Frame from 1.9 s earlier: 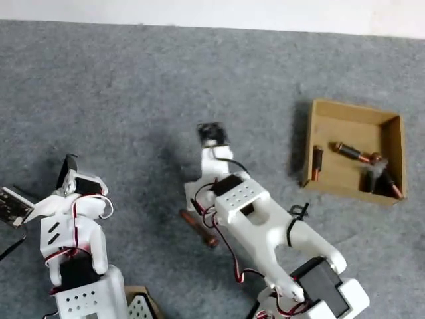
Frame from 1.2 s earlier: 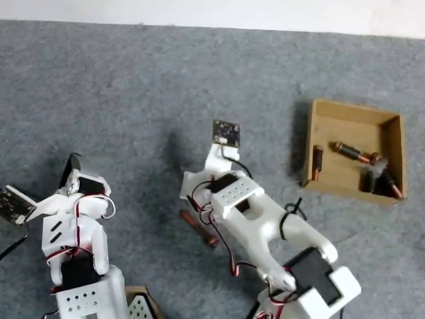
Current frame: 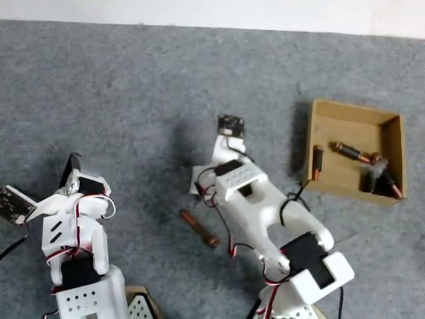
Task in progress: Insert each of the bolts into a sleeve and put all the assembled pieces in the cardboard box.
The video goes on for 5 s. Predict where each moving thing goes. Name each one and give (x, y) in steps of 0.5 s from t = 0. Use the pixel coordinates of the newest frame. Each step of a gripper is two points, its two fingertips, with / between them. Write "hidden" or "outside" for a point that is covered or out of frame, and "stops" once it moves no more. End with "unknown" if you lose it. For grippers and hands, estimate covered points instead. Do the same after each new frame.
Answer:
copper bolt: (200, 229) (198, 232) (198, 232) (198, 232) (198, 232) (198, 232) (198, 232) hidden hidden (167, 138) (144, 128)
black sleeve: hidden hidden hidden (286, 168) (289, 167) (290, 167) (290, 167) (290, 167) (286, 158) (243, 161) (215, 172)
left gripper: (71, 155)/(80, 155) (79, 155)/(87, 156) (131, 164)/(135, 169) (182, 173)/(183, 182) (194, 212)/(203, 207) (190, 231)/(205, 219) (192, 233)/(202, 224) (189, 227)/(196, 222) (180, 178)/(187, 178) (167, 138)/(176, 139) (140, 127)/(152, 125)
right gripper: (207, 197)/(218, 195) (242, 180)/(252, 178) (257, 173)/(268, 172) (273, 166)/(284, 166) (283, 162)/(294, 162) (284, 162)/(296, 162) (284, 162)/(296, 162) (284, 162)/(296, 162) (280, 153)/(292, 153) (236, 158)/(248, 155) (209, 169)/(221, 163)

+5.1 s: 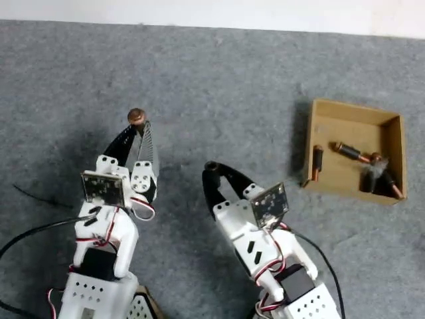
copper bolt: (139, 125) (173, 137) (179, 146) (194, 155) (201, 167) (210, 175) (238, 178) (318, 164) hidden (347, 176) (348, 175)
black sleeve: (212, 174) (209, 178) (209, 179) (211, 182) (211, 183) (214, 182) (237, 177) (318, 163) hidden hidden hidden
left gripper: (134, 125)/(147, 122) (167, 139)/(181, 138) (175, 144)/(185, 141) (188, 152)/(199, 150) (195, 164)/(204, 162) (192, 165)/(207, 164) (157, 148)/(183, 137) (142, 139)/(151, 138) (139, 138)/(145, 138) (139, 138)/(145, 138) (140, 141)/(145, 143)
right gripper: (205, 171)/(217, 164) (201, 175)/(213, 167) (201, 177)/(213, 169) (202, 179)/(217, 172) (203, 180)/(217, 173) (206, 179)/(219, 171) (228, 172)/(242, 165) (310, 156)/(324, 158) (337, 163)/(350, 163) (344, 170)/(355, 175) (320, 175)/(337, 178)

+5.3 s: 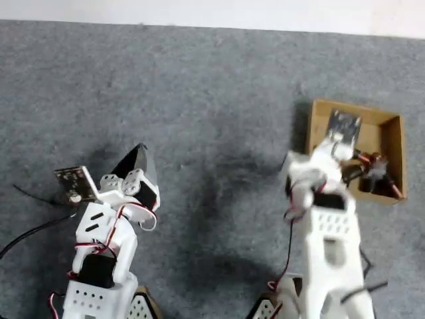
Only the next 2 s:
left gripper: (140, 144)/(145, 146) (141, 167)/(145, 170) (129, 190)/(134, 192) (110, 212)/(115, 212) (106, 218)/(112, 218)
right gripper: (301, 178)/(323, 178) (295, 161)/(326, 166) (294, 178)/(320, 183) (296, 217)/(308, 218) (296, 225)/(305, 225)

